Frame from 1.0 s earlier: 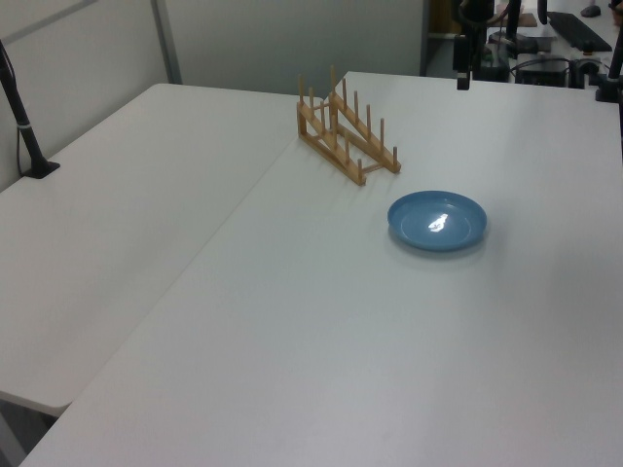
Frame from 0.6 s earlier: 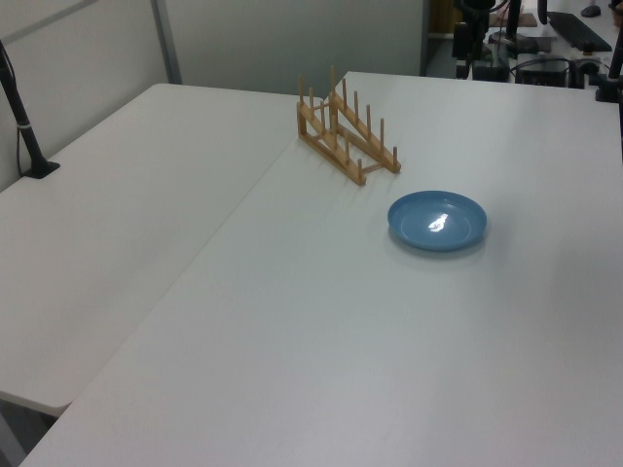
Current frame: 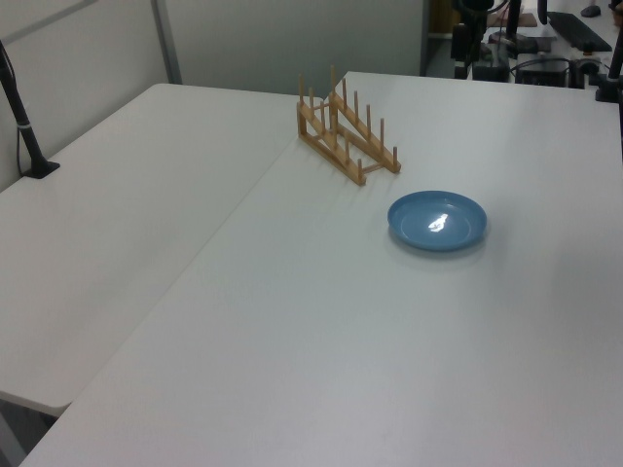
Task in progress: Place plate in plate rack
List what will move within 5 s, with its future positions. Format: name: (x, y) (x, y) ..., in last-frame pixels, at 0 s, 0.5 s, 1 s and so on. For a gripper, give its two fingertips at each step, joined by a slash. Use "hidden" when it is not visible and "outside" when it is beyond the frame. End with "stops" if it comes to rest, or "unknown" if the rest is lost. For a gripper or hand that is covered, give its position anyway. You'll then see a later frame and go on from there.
blue plate: (437, 221) (437, 221) (437, 221) (437, 221) (428, 224) (419, 219) (371, 160) (328, 99) (332, 71) (344, 77) (356, 98)
gripper: (473, 61)/(461, 78) (460, 95)/(448, 113) (440, 150)/(435, 170) (432, 182)/(431, 197) (430, 198)/(429, 204) (424, 195)/(424, 197) (378, 127)/(378, 128) (343, 56)/(342, 57) (355, 36)/(355, 38) (366, 42)/(365, 44) (372, 61)/(372, 63)

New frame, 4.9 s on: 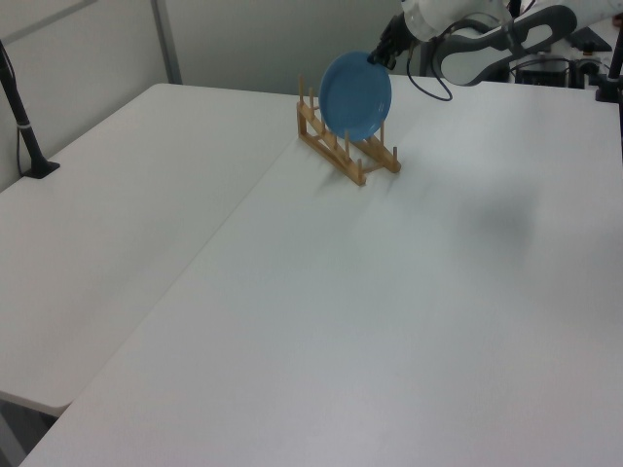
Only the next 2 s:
blue plate: (355, 96) (360, 110) (359, 114) (351, 118) (349, 120)
gripper: (372, 59)/(371, 61) (376, 72)/(375, 75) (380, 60)/(371, 86) (392, 99)/(375, 123) (423, 127)/(407, 151)

